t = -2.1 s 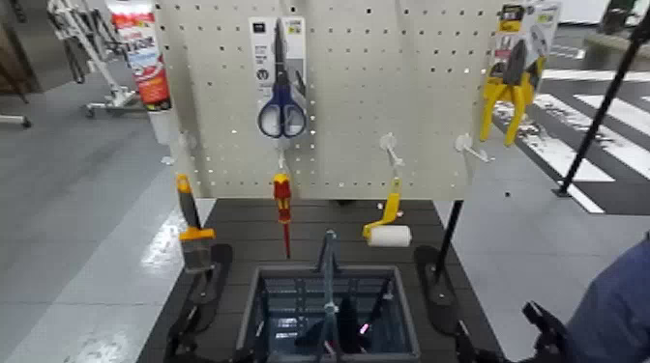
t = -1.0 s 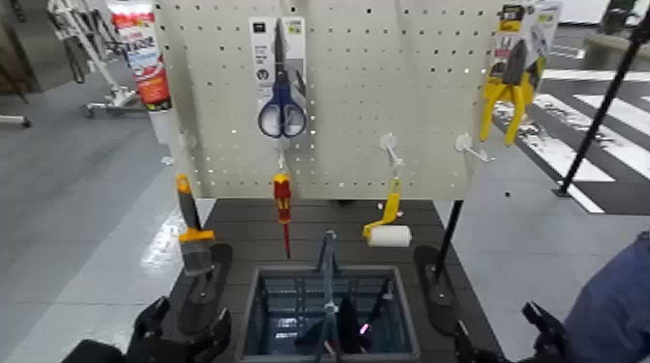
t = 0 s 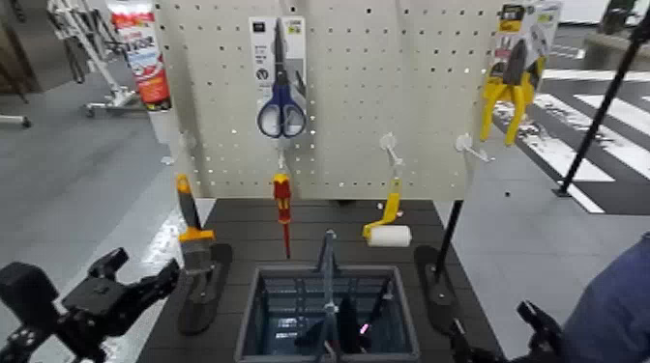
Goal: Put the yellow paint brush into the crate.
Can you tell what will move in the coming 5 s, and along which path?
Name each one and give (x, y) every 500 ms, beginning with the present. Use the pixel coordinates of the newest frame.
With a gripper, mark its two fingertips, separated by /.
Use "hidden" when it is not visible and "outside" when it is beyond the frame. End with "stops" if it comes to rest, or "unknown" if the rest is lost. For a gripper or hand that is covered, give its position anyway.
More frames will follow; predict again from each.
yellow and grey paint brush: (194, 230) (194, 230) (194, 230) (194, 230) (195, 228) (194, 229) (195, 228) (194, 227) (195, 225) (199, 219) (216, 221)
robot's left gripper: (126, 257)/(175, 267) (112, 235)/(157, 247) (117, 214)/(157, 228) (151, 201)/(183, 219) (174, 200)/(202, 220) (181, 200)/(208, 220) (197, 203)/(209, 211) (203, 205)/(204, 206) (204, 199)/(205, 200) (209, 194)/(210, 195) (205, 191)/(206, 192)
robot's right gripper: (456, 331)/(524, 311) (453, 329)/(520, 309) (447, 327)/(513, 306) (443, 325)/(507, 304) (438, 323)/(501, 302) (435, 324)/(498, 302) (436, 323)/(499, 301) (436, 323)/(499, 301) (436, 324)/(499, 302) (440, 324)/(503, 302) (441, 324)/(505, 303)

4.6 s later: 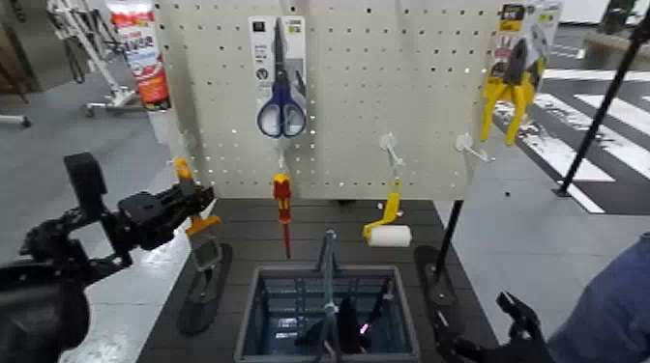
yellow and grey paint brush: (200, 218) (220, 222) (240, 226) (260, 230) (275, 252) (290, 275) (299, 298) (297, 319) (287, 318) (278, 321) (272, 324)
robot's left gripper: (209, 194)/(211, 195) (205, 190)/(207, 191) (234, 190)/(235, 191) (266, 201)/(267, 202) (290, 221)/(291, 222) (301, 245)/(301, 246) (306, 265)/(309, 267) (294, 267)/(309, 280) (284, 265)/(305, 286) (276, 260)/(303, 286) (239, 271)/(281, 296)

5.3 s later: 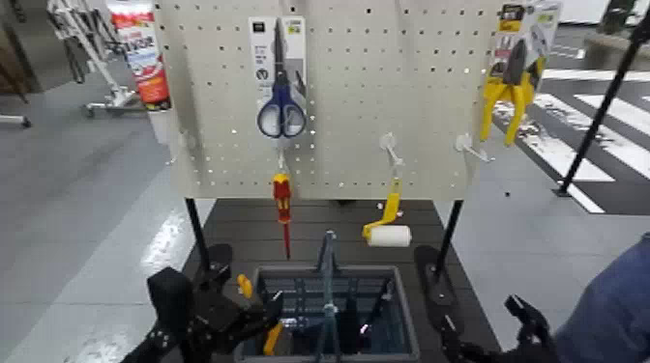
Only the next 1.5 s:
robot's left gripper: (229, 276)/(280, 301) (210, 309)/(273, 328) (188, 319)/(260, 335) (182, 320)/(257, 334)
robot's right gripper: (447, 327)/(512, 305) (452, 330)/(518, 308) (460, 333)/(528, 314) (460, 333)/(530, 312)

